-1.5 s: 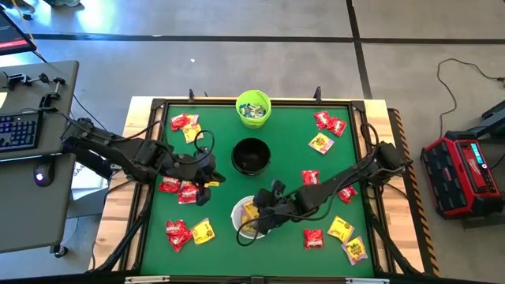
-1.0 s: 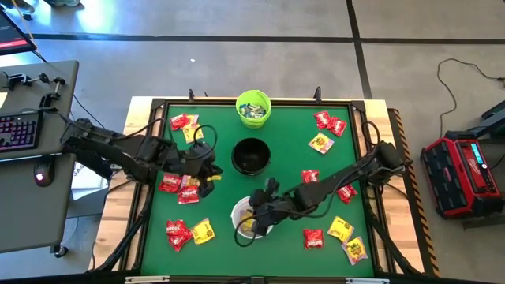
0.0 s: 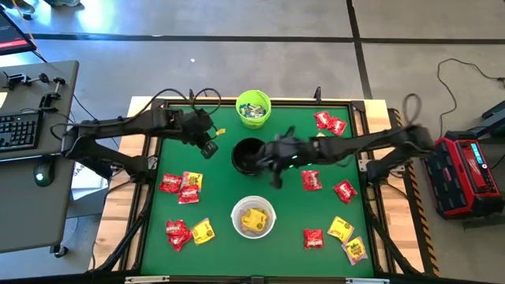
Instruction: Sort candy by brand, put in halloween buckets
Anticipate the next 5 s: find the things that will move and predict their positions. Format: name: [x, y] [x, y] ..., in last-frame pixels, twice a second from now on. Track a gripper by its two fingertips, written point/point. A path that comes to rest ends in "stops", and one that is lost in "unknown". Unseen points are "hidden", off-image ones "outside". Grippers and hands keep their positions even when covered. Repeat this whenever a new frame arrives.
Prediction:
yellow candy packet: hidden hidden hidden hidden [189, 122] [189, 122] [189, 123] [189, 123] [197, 124] [209, 126] [223, 141]
robot's left gripper: [210, 139]/[210, 139] [209, 135]/[210, 135] [202, 129]/[205, 133] [196, 121]/[202, 126] [193, 119]/[199, 125] [193, 121]/[199, 128] [189, 123]/[195, 129] [192, 128]/[194, 130] [193, 122]/[193, 122] [201, 114]/[201, 114] [220, 148]/[220, 148]
robot's right gripper: [258, 165]/[258, 165] [283, 154]/[283, 154] [285, 142]/[285, 142] [283, 147]/[284, 145] [283, 145]/[284, 142] stops

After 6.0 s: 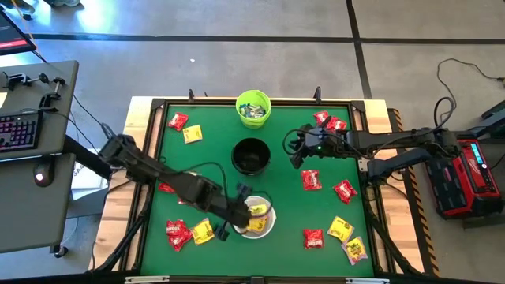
yellow candy packet: [340, 229] [340, 229] [340, 229] hidden hidden hidden hidden hidden hidden [282, 204] [279, 208]
robot's left gripper: [249, 215]/[249, 215] [245, 215]/[245, 215] [248, 210]/[247, 216] [258, 215]/[257, 221] [260, 214]/[259, 219] [260, 214]/[259, 219] [256, 218]/[255, 223] [249, 225]/[249, 227] [251, 226]/[251, 226] [253, 225]/[253, 225] [252, 218]/[252, 218]
robot's right gripper: [289, 145]/[290, 143] [288, 150]/[289, 148] [297, 184]/[297, 183] [332, 231]/[333, 228] [333, 241]/[335, 229] [335, 237]/[336, 232] [332, 235]/[332, 235] [319, 221]/[319, 221] [288, 215]/[288, 215] [278, 207]/[278, 207] [274, 211]/[274, 211]

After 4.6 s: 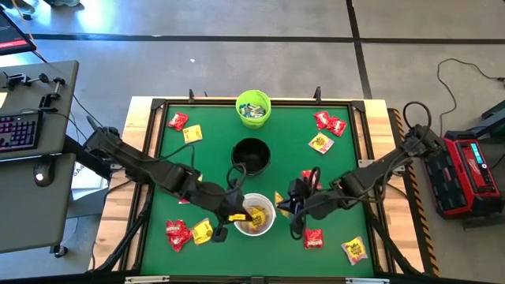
yellow candy packet: [282, 204] [279, 209] [276, 214] [273, 219] [261, 215] [253, 215] stops
robot's left gripper: [252, 221]/[252, 221] [253, 219]/[253, 219] [257, 222]/[257, 222] [253, 221]/[253, 221] [241, 206]/[241, 206] [237, 205]/[237, 205] [234, 203]/[234, 203] [226, 182]/[226, 182] [210, 152]/[210, 152] [203, 140]/[204, 141] [199, 131]/[202, 136]
robot's right gripper: [278, 206]/[278, 206] [274, 211]/[274, 211] [274, 212]/[274, 212] [268, 218]/[268, 218] [251, 211]/[251, 211] [250, 216]/[252, 211] [260, 200]/[261, 198] [264, 191]/[264, 191] [276, 174]/[276, 174] [286, 160]/[286, 160] [288, 150]/[288, 150]

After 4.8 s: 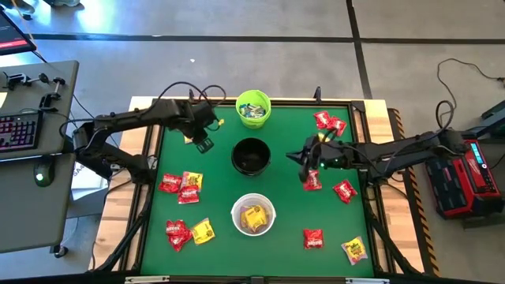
yellow candy packet: [193, 133] [193, 133] [193, 133] [193, 133] [193, 133] [193, 133] hidden hidden hidden [223, 145] [243, 177]
robot's left gripper: [200, 134]/[203, 137] [195, 137]/[198, 141] [193, 140]/[196, 146] [189, 136]/[194, 143] [190, 138]/[194, 146] [192, 141]/[192, 142] [190, 139]/[190, 139] [187, 133]/[187, 133] [195, 134]/[195, 134] [215, 142]/[215, 142] [238, 168]/[238, 168]
robot's right gripper: [287, 155]/[287, 155] [288, 149]/[288, 149] [290, 151]/[290, 151] [290, 148]/[290, 148] stops

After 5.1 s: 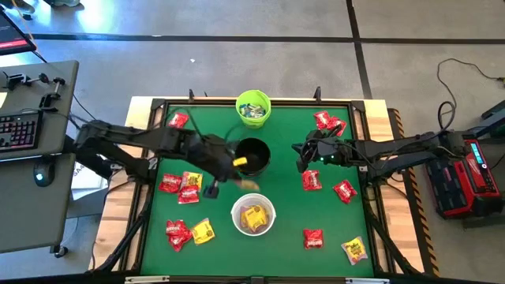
yellow candy packet: [247, 185] [254, 215] stops
yellow candy packet: [354, 250] [354, 250] [354, 250] [354, 250] [354, 250] [354, 250] [354, 250] [354, 250] [355, 250] [357, 250] [343, 244]
robot's left gripper: [241, 178]/[241, 178] [246, 215]/[246, 215] [252, 215]/[252, 215] [252, 207]/[251, 209] [250, 184]/[248, 191] [233, 187]/[232, 190] [213, 190]/[212, 193] stops
robot's right gripper: [292, 146]/[292, 146] [292, 147]/[292, 147] [293, 148]/[293, 148] [293, 148]/[293, 148] [291, 164]/[294, 159] [296, 177]/[299, 171] [322, 218]/[322, 211] [349, 246]/[347, 237] [347, 252]/[345, 244] [349, 249]/[349, 249] [344, 246]/[344, 246]

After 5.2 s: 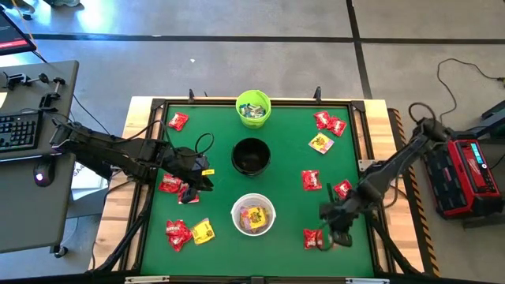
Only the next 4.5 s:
yellow candy packet: [332, 240] [291, 211] [270, 216] [253, 220] stops
robot's left gripper: [213, 187]/[212, 190] [211, 186]/[210, 189] [212, 181]/[212, 182] [212, 180]/[212, 180] [209, 179]/[208, 181] [200, 177]/[200, 179] [194, 174]/[194, 174] [188, 168]/[191, 173] [183, 169]/[189, 176] [181, 175]/[186, 182]
robot's right gripper: [332, 235]/[332, 235] [298, 205]/[298, 205] [266, 208]/[266, 208] [255, 217]/[255, 217] [251, 205]/[252, 200] [253, 199]/[253, 199] [272, 177]/[272, 177] [280, 169]/[280, 169] stops

